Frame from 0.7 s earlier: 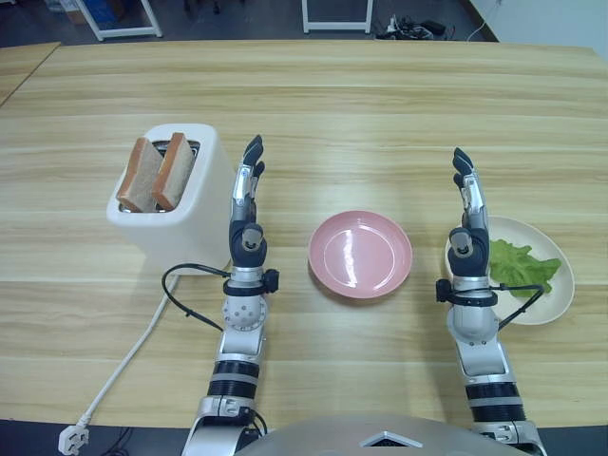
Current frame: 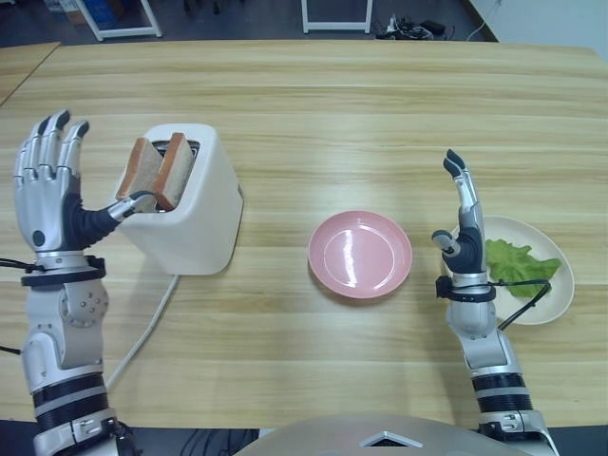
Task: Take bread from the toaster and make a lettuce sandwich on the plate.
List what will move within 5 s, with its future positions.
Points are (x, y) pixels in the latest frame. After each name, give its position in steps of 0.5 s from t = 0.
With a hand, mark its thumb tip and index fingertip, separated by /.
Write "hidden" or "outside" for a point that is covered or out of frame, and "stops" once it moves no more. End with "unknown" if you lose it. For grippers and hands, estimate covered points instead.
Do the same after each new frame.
bread slice: (143, 180) (142, 178) (140, 175) (187, 82) (371, 241) (364, 254) (361, 262) stops
green lettuce leaf: (515, 266) (515, 266) (515, 266) (515, 266) (515, 266) (515, 265) (517, 261) (451, 240) (380, 242) (352, 253) (351, 248)
pink plate: (360, 255) (360, 255) (360, 255) (360, 255) (360, 255) (361, 261) (360, 266) stops
hand on the left: (153, 197)/(85, 123) (145, 193)/(101, 149) (137, 189)/(117, 174) (132, 77)/(119, 49) (357, 216)/(355, 202) (352, 242)/(352, 214) (345, 253)/(348, 202) (298, 236)/(284, 147) (211, 201)/(155, 106) (168, 186)/(96, 118) (182, 195)/(143, 156)
hand on the right: (436, 236)/(446, 161) (431, 239)/(443, 164) (427, 243)/(441, 168) (440, 237)/(460, 167) (532, 233)/(579, 169) (519, 271)/(561, 230) (522, 279)/(545, 255) (464, 258)/(473, 237) (397, 258)/(399, 237) (369, 277)/(371, 241) (382, 273)/(395, 211)

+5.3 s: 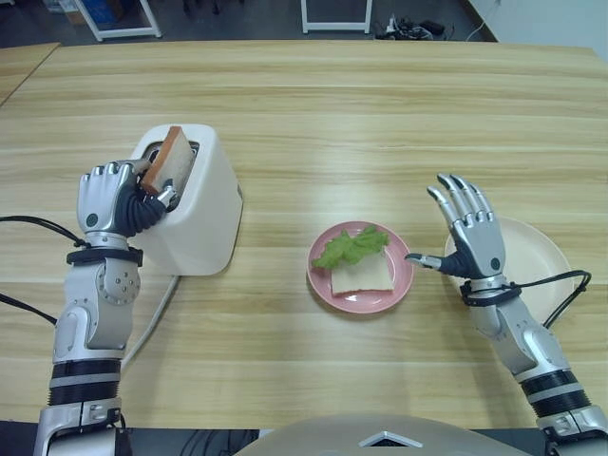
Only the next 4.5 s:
bread slice: (360, 266) (360, 266) (360, 266) (360, 266) (357, 272) (357, 276) (361, 282) (364, 268) (362, 229) (354, 192)
bread slice: (171, 168) (261, 178) (351, 187) (362, 246) (355, 258) (356, 265) (362, 275) (366, 264) (363, 225) (354, 188)
green lettuce leaf: (351, 248) (351, 248) (351, 248) (351, 248) (349, 247) (348, 251) (351, 255) (355, 241) (354, 205) (345, 173)
pink plate: (360, 267) (360, 267) (360, 267) (360, 267) (357, 272) (360, 277) (363, 282) (367, 267) (365, 226) (357, 191)
hand on the left: (173, 187)/(152, 164) (248, 174)/(231, 156) (324, 162)/(310, 147) (344, 222)/(331, 214) (347, 235)/(333, 225) (335, 251)/(331, 206) (310, 306)/(316, 263) (318, 341)/(324, 333) (343, 279)/(343, 263) (353, 251)/(347, 219)
hand on the right: (406, 257)/(428, 188) (405, 281)/(421, 199) (405, 305)/(413, 210) (363, 332)/(351, 247) (362, 332)/(351, 270) (363, 326)/(354, 275) (387, 351)/(382, 323) (403, 361)/(397, 353) (370, 290)/(370, 274) (351, 250)/(360, 215)

